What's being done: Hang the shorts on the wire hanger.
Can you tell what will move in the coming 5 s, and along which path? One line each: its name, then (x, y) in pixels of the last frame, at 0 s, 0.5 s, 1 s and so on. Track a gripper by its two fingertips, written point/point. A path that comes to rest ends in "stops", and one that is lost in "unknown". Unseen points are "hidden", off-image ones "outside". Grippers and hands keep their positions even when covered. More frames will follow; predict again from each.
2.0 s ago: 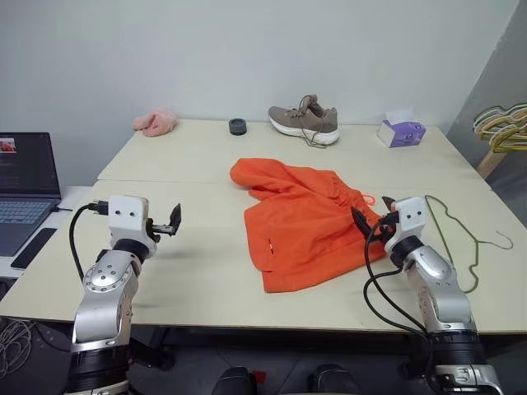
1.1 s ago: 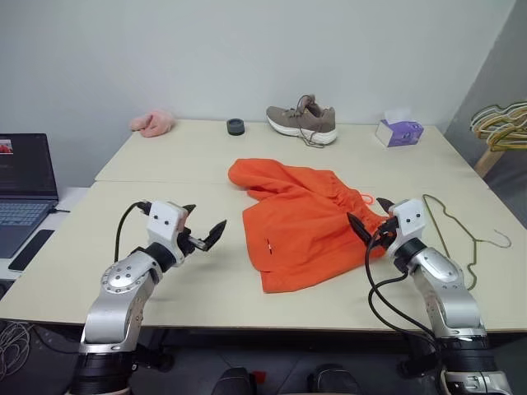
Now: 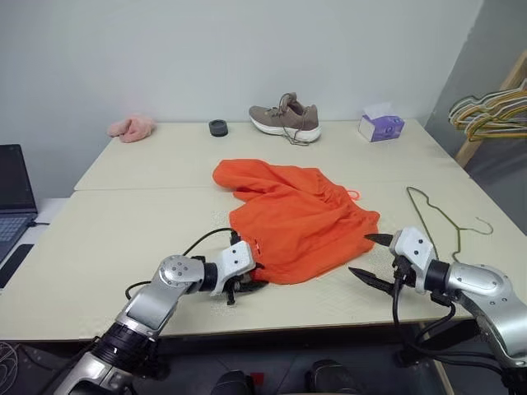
orange shorts: (291, 221) (283, 208) (277, 203) (281, 214) (291, 249) (291, 275) (293, 282) (293, 287) (283, 288) (277, 290) (275, 292)
green wire hanger: (443, 231) (437, 227) (438, 228) (435, 226) (430, 224) (437, 227) (442, 228) (442, 228) (427, 221) (416, 221) (405, 230)
left gripper: (264, 268)/(268, 282) (236, 238)/(239, 240) (220, 229)/(222, 232) (213, 248)/(214, 251) (212, 295)/(213, 299) (206, 345)/(206, 356) (224, 317)/(223, 349) (250, 250)/(259, 284) (268, 226)/(278, 260) stops
right gripper: (348, 267)/(364, 236) (352, 242)/(359, 216) (346, 224)/(346, 213) (360, 245)/(359, 240) (376, 298)/(376, 291) (380, 317)/(375, 308) (382, 314)/(367, 289) (367, 239)/(384, 217) (429, 231)/(458, 224) (426, 238)/(450, 232) (426, 239)/(431, 235)

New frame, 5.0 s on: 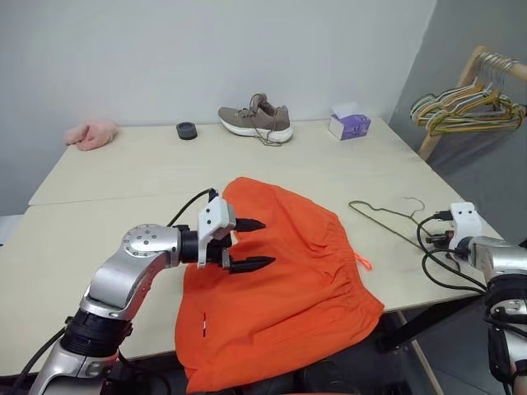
green wire hanger: (405, 230) (396, 225) (404, 230) (406, 230) (409, 235) (398, 194) (347, 176) (309, 180) (294, 181) (291, 189) (293, 202)
left gripper: (266, 225)/(276, 259) (254, 209)/(269, 239) (261, 214)/(275, 245) (267, 219)/(278, 253) (265, 223)/(277, 258) (245, 188)/(263, 216) (240, 189)/(254, 212) (245, 210)/(256, 235) (253, 226)/(257, 237) (253, 235)/(254, 239) (245, 229)/(245, 233)
right gripper: (426, 239)/(431, 235) (419, 238)/(423, 228) (427, 239)/(445, 234) (417, 230)/(439, 222) (424, 236)/(431, 231) (417, 193)/(420, 189) (367, 165)/(368, 162) (329, 162)/(330, 158) (316, 162)/(318, 158) (310, 179)/(311, 169) (343, 225)/(354, 188)

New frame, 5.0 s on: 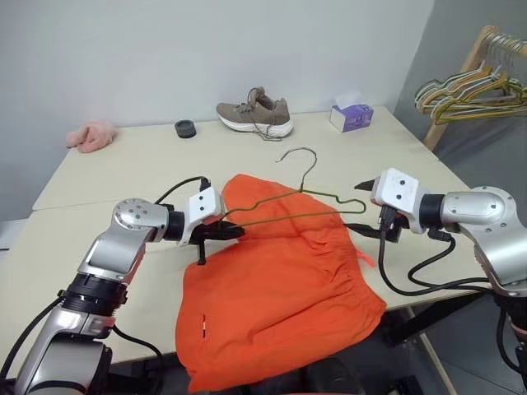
orange shorts: (277, 290) (277, 290) (277, 290) (276, 291) (278, 290) (263, 290) (260, 290) (257, 290) (259, 289) stops
green wire hanger: (293, 202) (292, 218) (295, 223) (305, 225) (372, 219) (412, 260) (397, 264) (382, 264) (366, 248) (342, 232) (323, 214)
left gripper: (245, 229)/(245, 233) (247, 240)/(248, 244) (247, 244)/(248, 249) (244, 217)/(252, 247) (230, 207)/(240, 229) (248, 218)/(254, 243) (245, 217)/(253, 241) (241, 215)/(250, 239) (244, 215)/(252, 239) (241, 206)/(251, 231) (234, 177)/(248, 202)
right gripper: (343, 225)/(354, 188) (340, 253)/(343, 234) (342, 252)/(344, 248) (352, 260)/(353, 256) (399, 271)/(400, 267) (439, 332)/(441, 328) (430, 332)/(433, 328) (421, 328)/(423, 324) (388, 311)/(391, 307) (361, 287)/(364, 284) (362, 259)/(364, 255)

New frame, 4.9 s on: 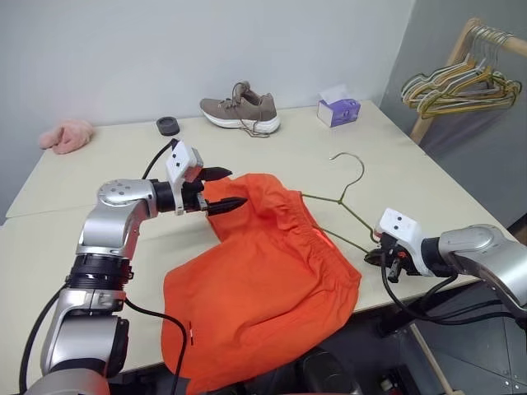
orange shorts: (259, 285) (257, 287) (254, 289) (253, 290) (250, 290) (247, 290) (252, 287) (272, 282) (272, 284) (273, 285) (278, 284)
green wire hanger: (326, 213) (310, 218) (295, 223) (289, 209) (287, 198) (286, 188) (283, 180) (277, 196) (275, 214) (273, 232) (280, 235)
left gripper: (232, 172)/(248, 199) (240, 196)/(250, 213) (248, 220)/(252, 227) (256, 228)/(258, 230) (253, 223)/(255, 226) (251, 219)/(254, 221) (251, 217)/(253, 221) (234, 239)/(236, 242) (230, 250)/(231, 254) (227, 257)/(228, 259) (237, 256)/(238, 259)
right gripper: (364, 260)/(366, 256) (354, 254)/(356, 249) (344, 247)/(346, 243) (339, 251)/(344, 244) (332, 274)/(344, 259) (316, 294)/(338, 272) (331, 265)/(334, 263) (348, 253)/(350, 250) (348, 254)/(350, 252) (350, 257)/(352, 254) (334, 254)/(337, 251)

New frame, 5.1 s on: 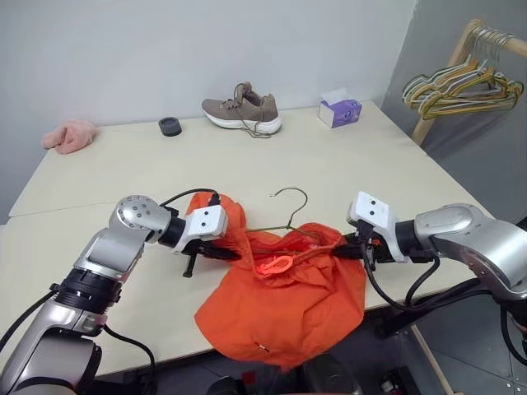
orange shorts: (280, 284) (281, 282) (280, 282) (282, 283) (287, 285) (287, 282) (287, 282) (289, 282) (301, 283) (346, 272) (408, 255)
green wire hanger: (282, 235) (285, 235) (285, 233) (286, 233) (287, 235) (288, 235) (288, 235) (292, 233) (309, 224) (381, 217) (478, 210)
left gripper: (240, 255)/(240, 258) (244, 256)/(245, 259) (245, 256)/(246, 259) (247, 257)/(248, 260) (249, 259)/(249, 262) (249, 259)/(250, 262) (249, 259)/(250, 262) (253, 251)/(254, 254) (243, 212)/(248, 232) (265, 191)/(274, 218) (319, 186)/(327, 224)
right gripper: (330, 253)/(333, 250) (342, 267)/(354, 243) (334, 267)/(342, 241) (337, 267)/(344, 250) (352, 276)/(357, 264) (361, 281)/(367, 248) (340, 272)/(350, 239) (337, 263)/(342, 253) (347, 260)/(351, 256) (400, 261)/(404, 258) (469, 265)/(473, 262)

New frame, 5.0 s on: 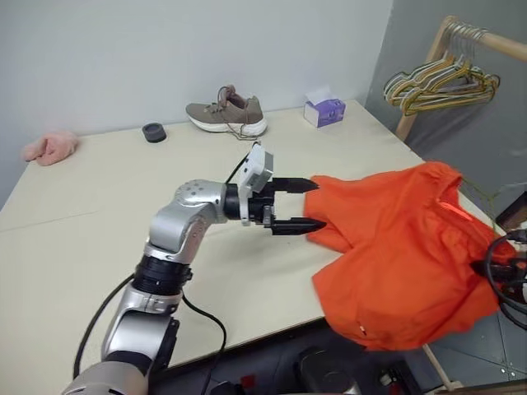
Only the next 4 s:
orange shorts: (408, 255) (478, 222) (499, 222) (501, 238) (501, 247) (505, 251) (511, 253) hidden hidden
left gripper: (319, 186)/(327, 224) (340, 151)/(358, 192) (351, 154)/(371, 196) (354, 159)/(375, 202) (359, 160)/(379, 204) (347, 153)/(371, 194) (327, 141)/(356, 176) (244, 167)/(279, 184) (171, 198)/(213, 199)
right gripper: (469, 265)/(473, 262) outside outside outside outside outside (372, 193)/(405, 177) (335, 204)/(363, 188) (313, 206)/(338, 190)

